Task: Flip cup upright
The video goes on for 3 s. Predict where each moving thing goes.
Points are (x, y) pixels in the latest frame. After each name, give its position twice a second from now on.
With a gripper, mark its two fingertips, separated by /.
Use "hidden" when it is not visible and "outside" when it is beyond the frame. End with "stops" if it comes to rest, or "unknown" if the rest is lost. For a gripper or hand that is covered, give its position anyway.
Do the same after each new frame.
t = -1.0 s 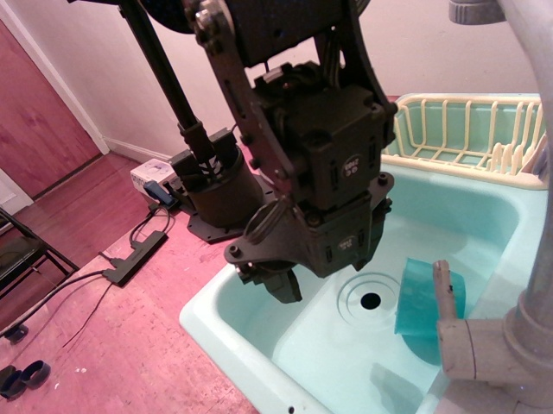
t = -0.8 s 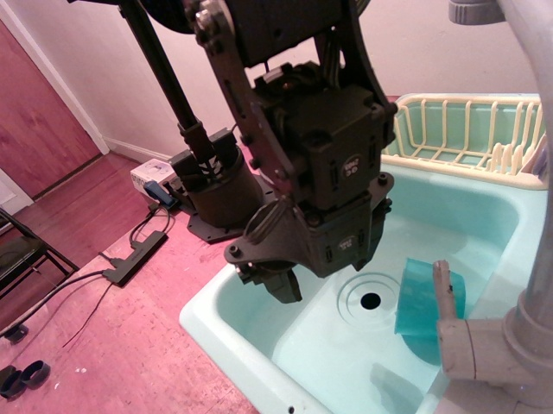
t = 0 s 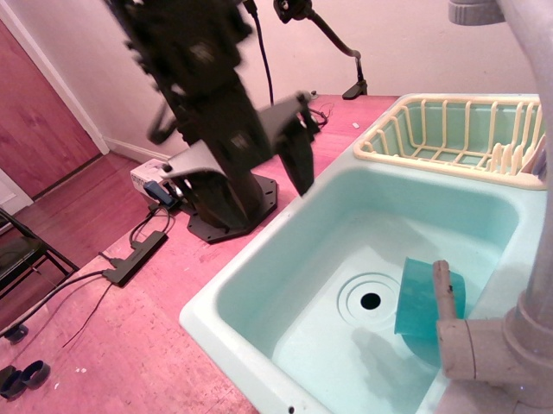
teal plastic cup: (429, 299) (429, 299) (429, 299) (425, 302) (403, 317) (305, 344) (283, 323)
black robot gripper: (243, 229)/(304, 194) (302, 250)/(356, 214) (359, 292)/(406, 248) (413, 309)/(457, 259) (428, 329)/(459, 298) (325, 350)/(350, 335) (281, 326)/(327, 291)

